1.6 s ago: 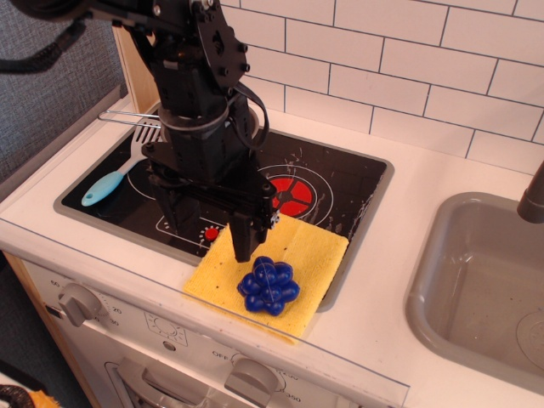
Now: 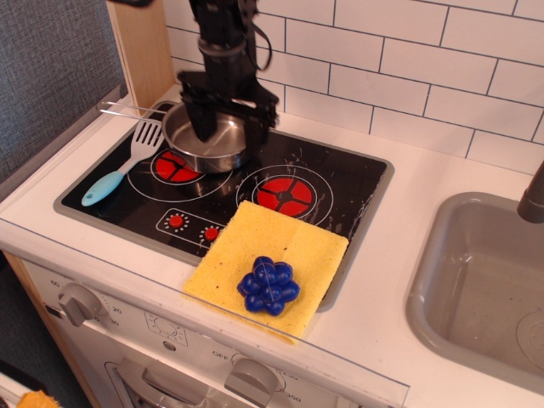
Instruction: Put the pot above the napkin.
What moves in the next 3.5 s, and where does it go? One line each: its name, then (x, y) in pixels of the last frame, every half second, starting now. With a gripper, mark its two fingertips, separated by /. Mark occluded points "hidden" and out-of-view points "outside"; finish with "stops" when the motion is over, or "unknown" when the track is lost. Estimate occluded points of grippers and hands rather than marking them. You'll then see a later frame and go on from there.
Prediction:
silver pot with wire handle: (206, 137) (203, 137) (207, 133) (249, 118) (295, 131) (313, 161) (313, 172) (316, 173)
black robot gripper: (204, 140)/(254, 151) (220, 152)/(250, 168) (233, 128)/(244, 134) (271, 105)/(281, 111) (319, 127)/(330, 132) (340, 172)/(353, 181) (312, 188)/(345, 209) (254, 183)/(316, 210)

